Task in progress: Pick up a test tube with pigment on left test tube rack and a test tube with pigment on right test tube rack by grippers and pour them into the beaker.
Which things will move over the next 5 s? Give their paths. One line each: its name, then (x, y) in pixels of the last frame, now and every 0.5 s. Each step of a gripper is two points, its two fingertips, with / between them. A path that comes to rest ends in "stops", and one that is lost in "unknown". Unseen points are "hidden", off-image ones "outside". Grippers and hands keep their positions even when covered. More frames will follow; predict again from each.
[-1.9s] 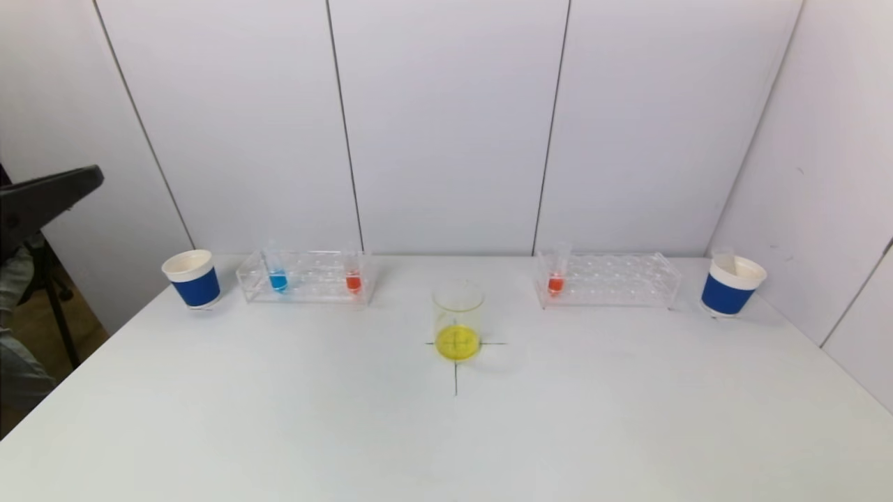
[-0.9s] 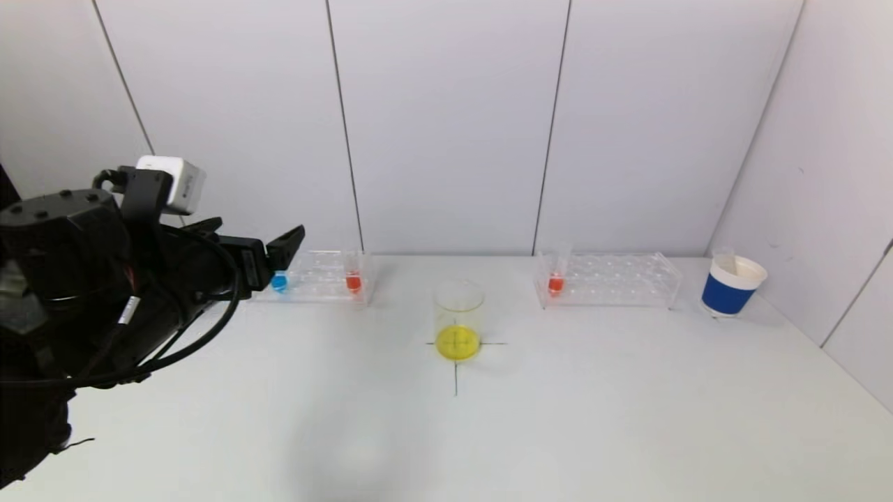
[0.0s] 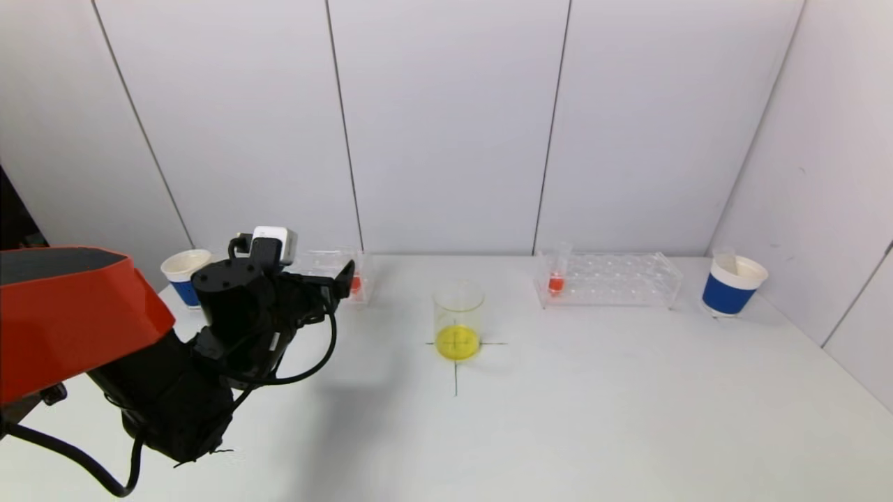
robot's left gripper: (282, 255)/(344, 257) (298, 261)/(356, 263) (307, 256)/(363, 258) (312, 251)/(367, 253) (317, 246)/(371, 249) stops

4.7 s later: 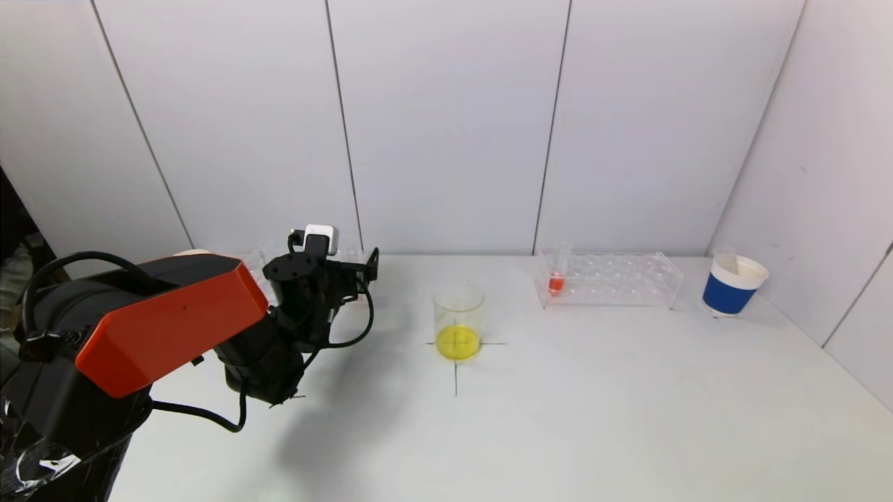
test tube with red liquid: (353, 271) (351, 270) (350, 269) (350, 267) (347, 255) (342, 226) (342, 191) (378, 183) (413, 193) (435, 222) (437, 234)
robot's left gripper: (318, 242)/(371, 245) (324, 243)/(366, 244) (338, 242)/(350, 243) (338, 242)/(350, 243) (335, 232)/(347, 233) (326, 201)/(339, 202) (320, 159)/(334, 160) (361, 134)/(374, 137) (410, 151)/(421, 156) (439, 184)/(447, 192) (442, 202)/(448, 213)

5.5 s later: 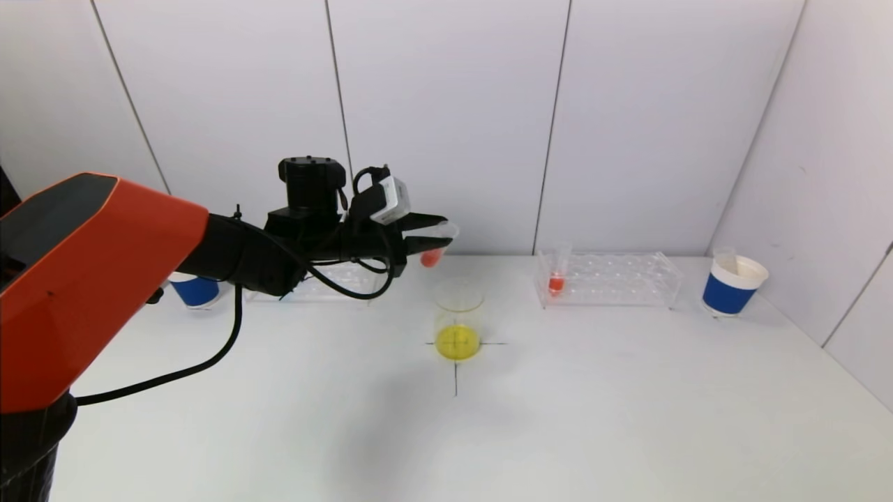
robot's left gripper: (445, 217)/(449, 229) (451, 214)/(454, 227) (449, 212)/(451, 227) (449, 217)/(451, 232) (449, 218)/(450, 233) (447, 224)/(448, 239) (447, 235)/(447, 249) (449, 242)/(447, 255) stops

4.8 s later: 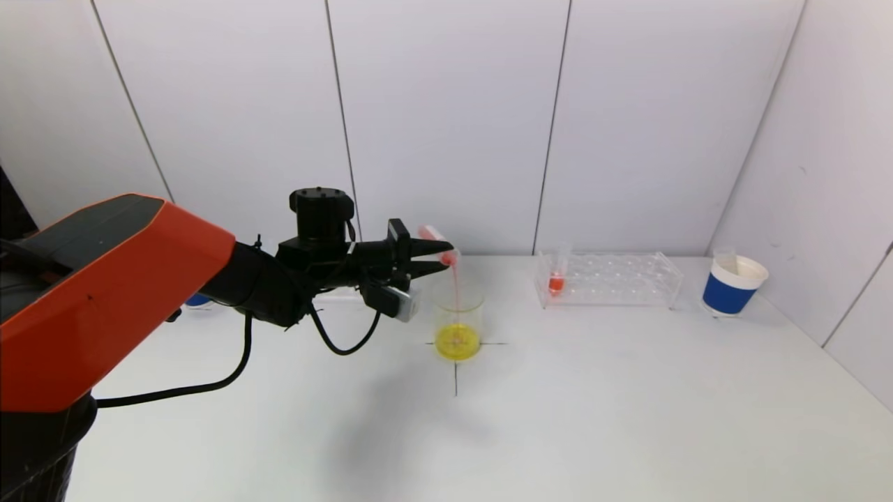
test tube with red liquid: (440, 245) (440, 244) (441, 243) (440, 240) (439, 237) (432, 228) (414, 199) (367, 171) (310, 153) (248, 148) (183, 172)
robot's left gripper: (450, 242)/(448, 254) (449, 242)/(447, 253) (449, 242)/(446, 253) (451, 240)/(448, 250) (450, 240)/(447, 250) (446, 223)/(444, 236) (421, 177)/(425, 191) (375, 135)/(385, 146) (312, 113)/(326, 119) (240, 111)/(256, 114) (167, 133)/(182, 134)

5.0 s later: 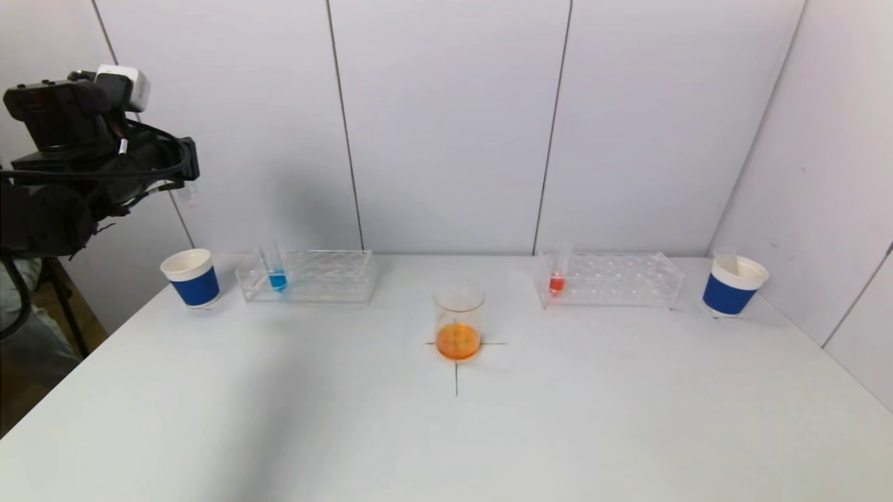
test tube with red liquid: (183, 172) (161, 194) (158, 216) (169, 228) (180, 239) (186, 249) (188, 255) (189, 260) (190, 264) stops
robot's left gripper: (167, 133)/(182, 134) (138, 159)/(153, 159) (138, 183)/(153, 183) (150, 193)/(164, 192) (159, 208)/(172, 207) (164, 220)/(178, 219) (165, 222)/(178, 221) (166, 225)/(179, 224) (166, 226)/(179, 225) (161, 228)/(185, 226) (143, 229)/(202, 226)

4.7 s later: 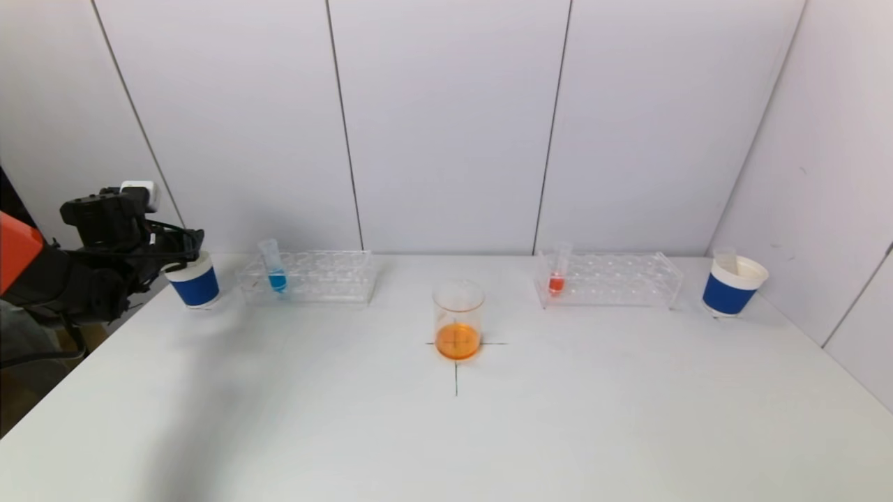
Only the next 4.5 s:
robot's left gripper: (151, 229)/(195, 226) (141, 227)/(202, 223) (154, 213)/(218, 212) (120, 207)/(198, 208) (45, 255)/(143, 260) outside/(82, 369) outside outside outside outside

